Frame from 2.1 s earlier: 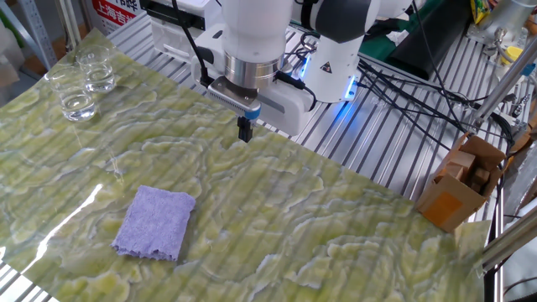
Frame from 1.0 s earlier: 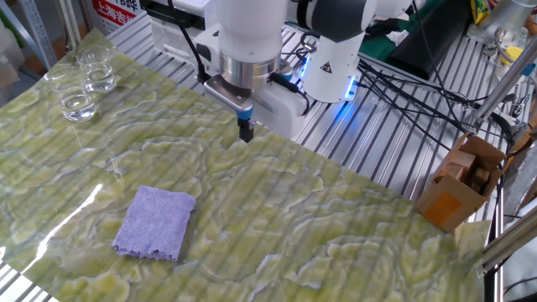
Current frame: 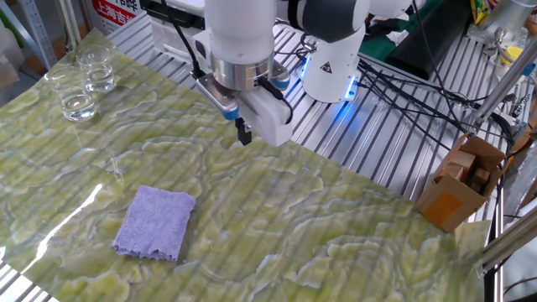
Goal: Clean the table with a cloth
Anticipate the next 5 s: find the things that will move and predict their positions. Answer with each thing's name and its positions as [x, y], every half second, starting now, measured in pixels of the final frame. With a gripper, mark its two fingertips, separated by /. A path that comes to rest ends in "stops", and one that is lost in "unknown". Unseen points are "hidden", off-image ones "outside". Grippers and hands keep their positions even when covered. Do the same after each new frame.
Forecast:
gripper: [243, 141]/[243, 141] [227, 143]/[227, 143] [213, 146]/[213, 146] [208, 147]/[208, 147] [208, 147]/[208, 147] [209, 146]/[209, 146] [208, 147]/[208, 147] [208, 147]/[208, 147] [208, 147]/[208, 147] [189, 135]/[215, 166] [156, 155]/[182, 184]

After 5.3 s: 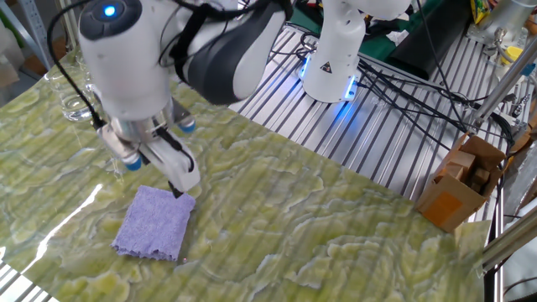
gripper: [150, 163]/[177, 191] [148, 177]/[176, 204] [147, 184]/[177, 210] [143, 193]/[172, 218] [140, 194]/[169, 218] [142, 192]/[168, 218] [142, 191]/[168, 218] [141, 198]/[167, 224] [142, 209]/[168, 234] [140, 216]/[166, 240] [141, 219]/[167, 243]

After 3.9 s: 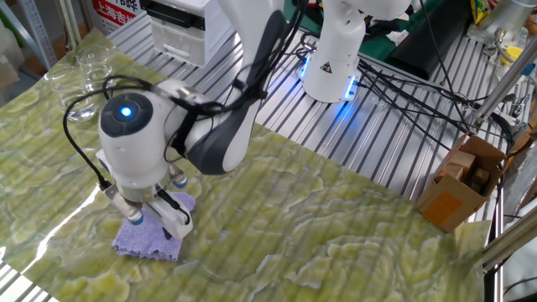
purple cloth: [154, 223] [154, 223] [154, 223] [154, 223] [154, 223] [154, 223] [158, 223] [170, 224] [182, 225] [191, 228] [193, 231]
gripper: [142, 207]/[168, 232] [140, 214]/[166, 238] [140, 219]/[166, 243] [141, 218]/[167, 243] [141, 218]/[167, 243] [141, 218]/[167, 243] [157, 229]/[159, 231] [178, 225]/[179, 227] [188, 228]/[190, 230] [192, 231]/[193, 233] [193, 233]/[194, 236]

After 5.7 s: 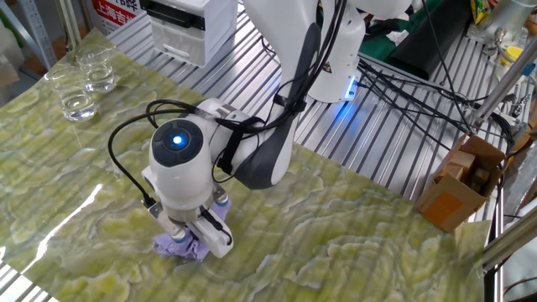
purple cloth: [192, 231] [193, 231] [195, 231] [200, 233] [205, 236] [220, 243] [230, 248] [235, 251] [241, 253] [241, 252] [232, 250]
gripper: [192, 234]/[194, 236] [193, 234]/[195, 236] [196, 232]/[198, 234] [200, 235]/[202, 237] [204, 238]/[206, 240] [221, 247]/[223, 250] [229, 253]/[231, 255] [232, 255]/[234, 257] [241, 255]/[243, 258] [241, 256]/[243, 259] [231, 253]/[232, 256]

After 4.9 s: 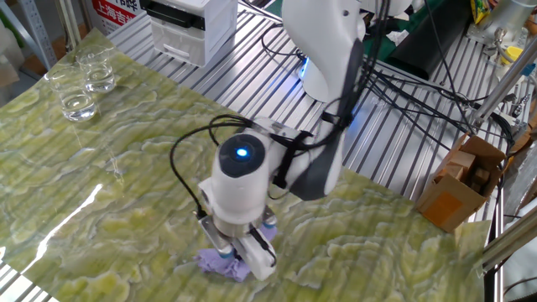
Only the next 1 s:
purple cloth: [236, 252] [217, 242] [198, 233]
gripper: [232, 254]/[234, 256] [213, 246]/[215, 248] [199, 237]/[201, 239]

